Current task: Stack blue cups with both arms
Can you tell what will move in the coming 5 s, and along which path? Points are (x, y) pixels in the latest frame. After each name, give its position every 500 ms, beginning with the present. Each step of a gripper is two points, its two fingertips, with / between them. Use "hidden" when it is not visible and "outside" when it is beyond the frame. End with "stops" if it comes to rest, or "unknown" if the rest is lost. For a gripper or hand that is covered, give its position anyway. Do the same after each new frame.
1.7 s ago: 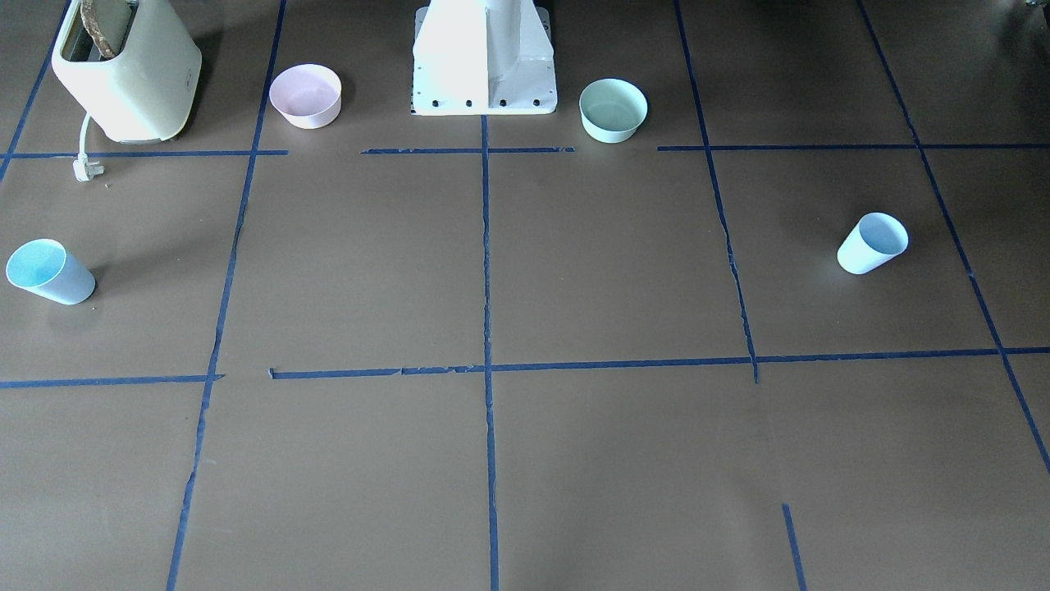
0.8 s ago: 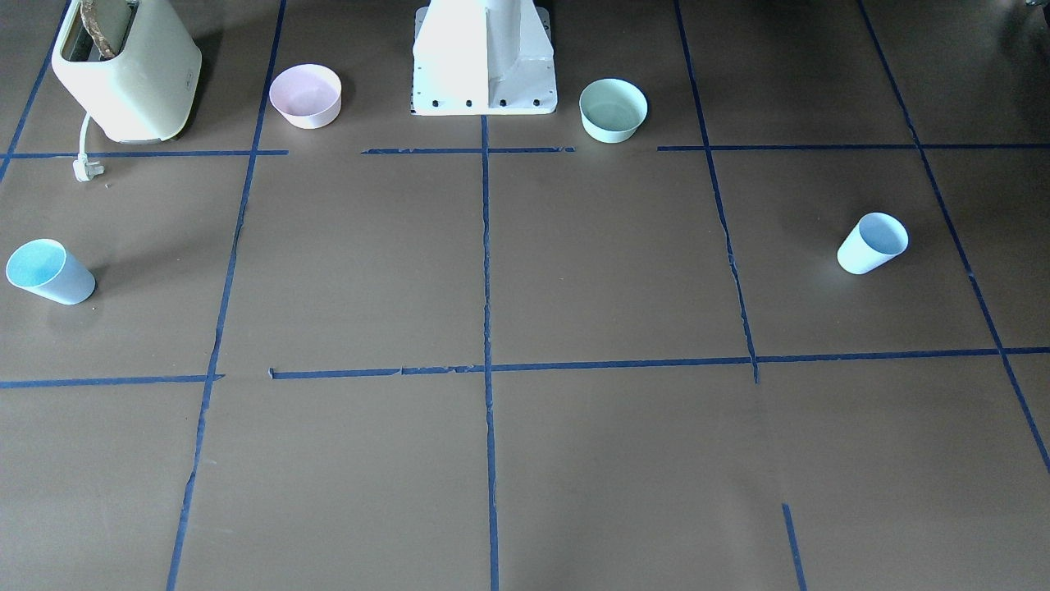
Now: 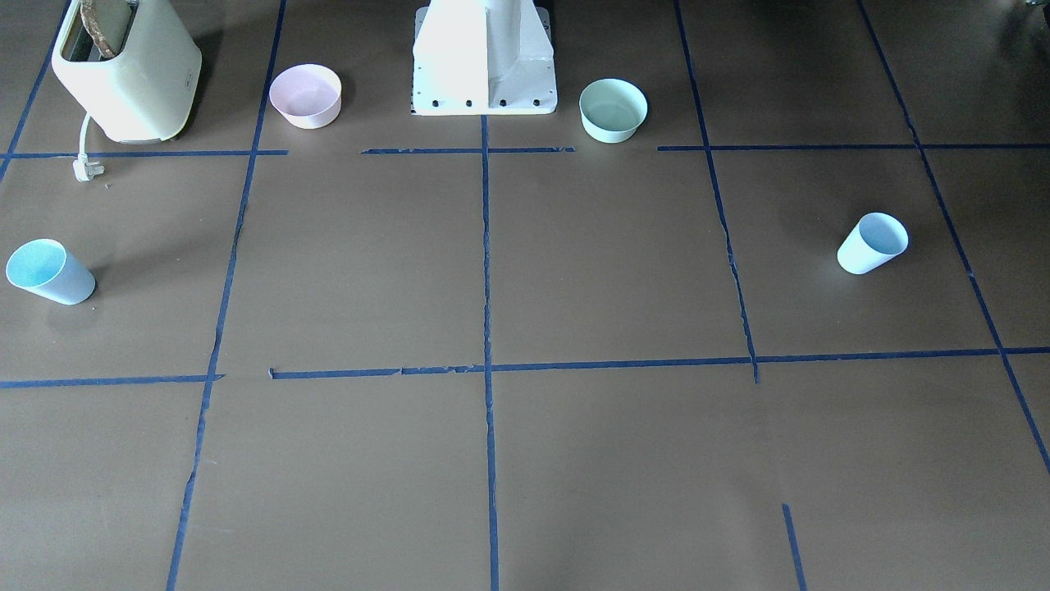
pale blue cup: (871, 243) (871, 243) (871, 243) (871, 243) (871, 243) (871, 243) (859, 239) (829, 231) (777, 225) (610, 237) (516, 244)
robot's left gripper: outside outside/(1019, 215) (971, 220)/(922, 222) (947, 227)/(897, 230) (930, 228)/(881, 231) (923, 235)/(875, 237) (899, 239)/(884, 240) (878, 231)/(876, 231) (794, 216)/(792, 217) (604, 210)/(602, 210) (525, 247)/(523, 248)

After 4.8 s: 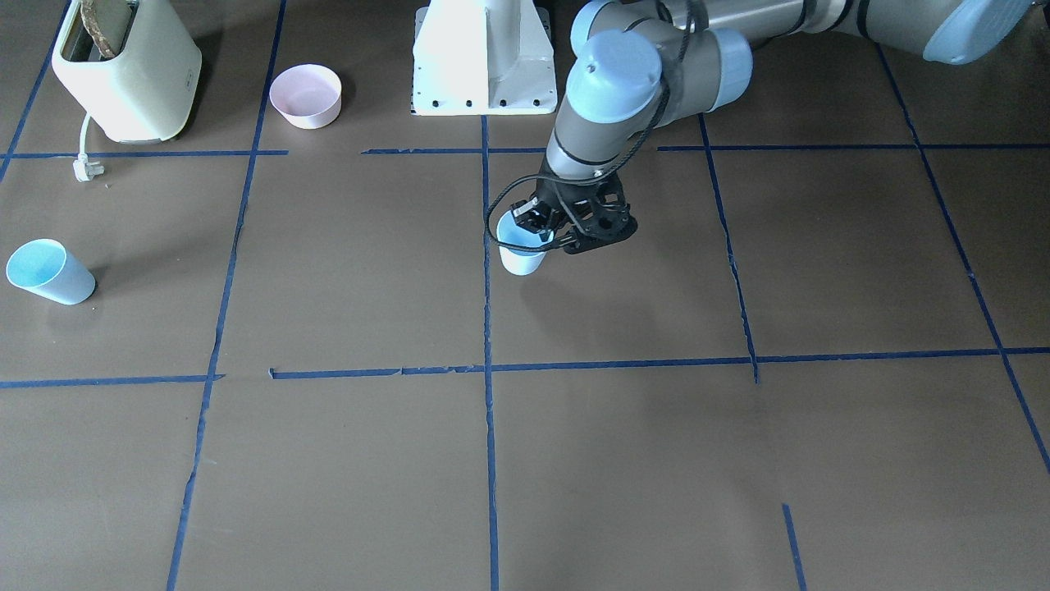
pale blue cup: (523, 243) (507, 244) (491, 246) stops
robot's left gripper: (547, 234)/(545, 235) (518, 247)/(516, 247) (510, 240)/(509, 240) (516, 240)/(500, 243) (533, 234)/(483, 242) (543, 218)/(488, 225) (649, 168)/(589, 175) (766, 145)/(701, 148) (845, 146)/(777, 147) (859, 147)/(791, 148) (860, 145)/(792, 146)
robot's right gripper: outside outside outside outside outside outside outside outside (29, 263)/outside (47, 278)/outside (55, 284)/(16, 286)

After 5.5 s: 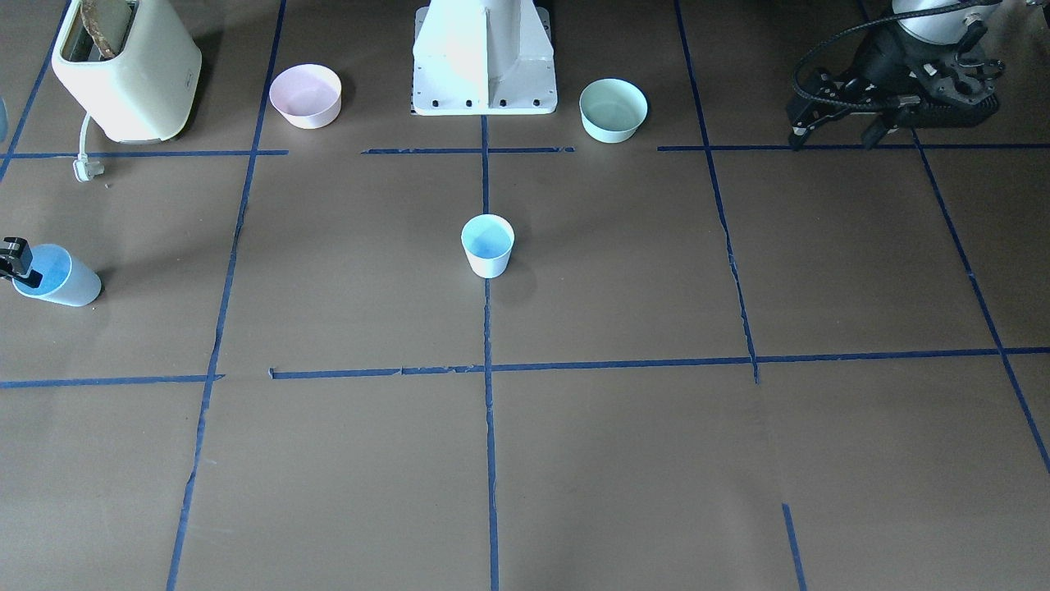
light blue cup: (57, 276) (110, 250) (203, 231) (322, 217) (441, 202) (497, 198) (493, 206) (491, 228) (489, 240) stops
robot's left gripper: (860, 147)/(793, 148) (899, 168)/(828, 166) (1024, 213)/(945, 205) outside/(1012, 220) outside/(1017, 220) outside/(1017, 220) outside/(1017, 220) outside/(1017, 219) outside/(1017, 219) outside/(1018, 219) outside/(1040, 212)
robot's right gripper: (45, 285)/(43, 285) (73, 262)/(71, 262) (239, 227)/(237, 228) (426, 193)/(424, 194) (478, 201)/(476, 201) (477, 209)/(475, 209) (473, 211)/(470, 212) (486, 209)/(449, 212) (498, 200)/(435, 207) (488, 199)/(423, 206) (385, 208)/(312, 214)

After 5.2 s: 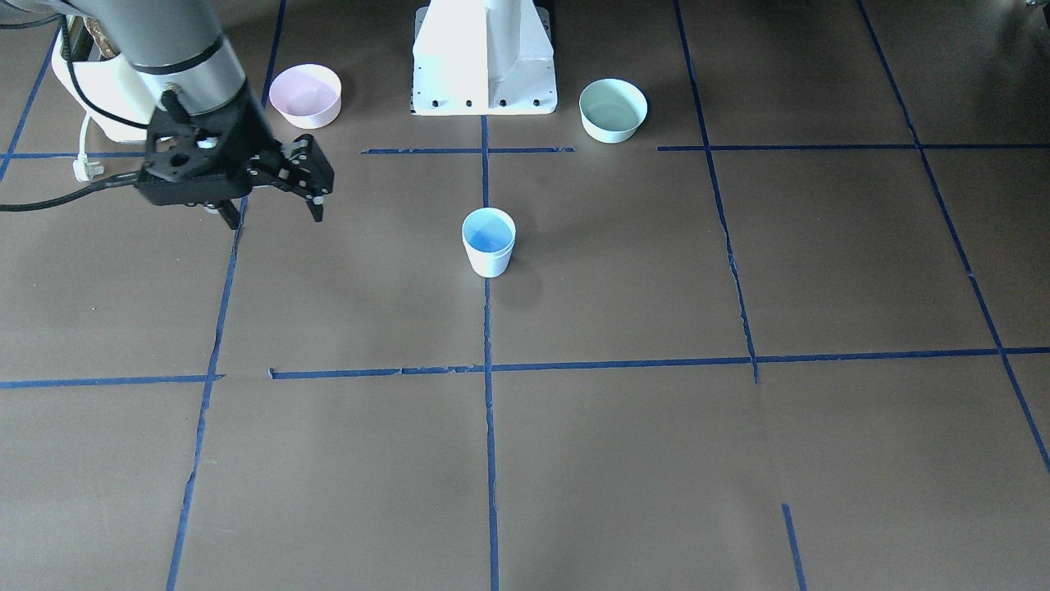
robot's right gripper: (322, 217)/(246, 225) (97, 231)/(14, 245) outside outside outside outside outside outside stops

